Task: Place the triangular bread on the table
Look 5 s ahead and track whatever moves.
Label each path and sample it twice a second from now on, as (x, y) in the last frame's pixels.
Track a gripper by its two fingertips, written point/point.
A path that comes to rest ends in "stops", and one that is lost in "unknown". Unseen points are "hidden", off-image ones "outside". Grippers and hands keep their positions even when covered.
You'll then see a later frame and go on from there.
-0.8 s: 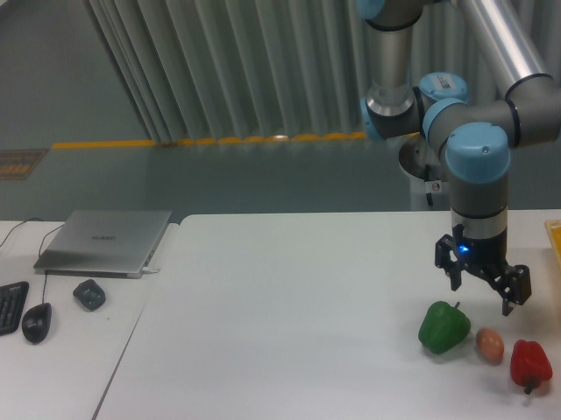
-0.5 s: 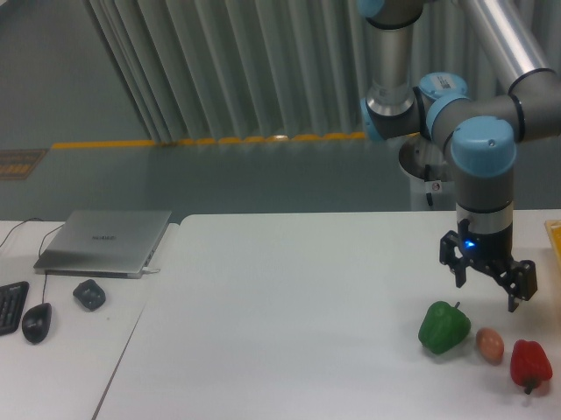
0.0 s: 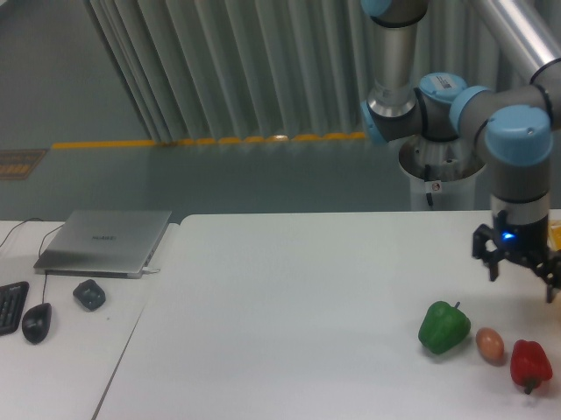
gripper: (544, 301)/(491, 281) outside/(548, 265) outside outside outside outside outside outside outside outside (552, 283)/(552, 283)

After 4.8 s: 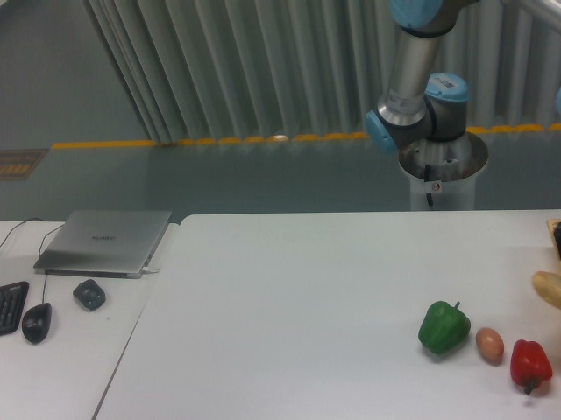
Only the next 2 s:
triangular bread: (556, 290) (531, 294) (506, 298) (523, 318) (521, 318)
gripper: outside (521, 282)/(519, 281) (507, 286)/(500, 282) (540, 304)/(491, 280) (552, 306)/(500, 283)

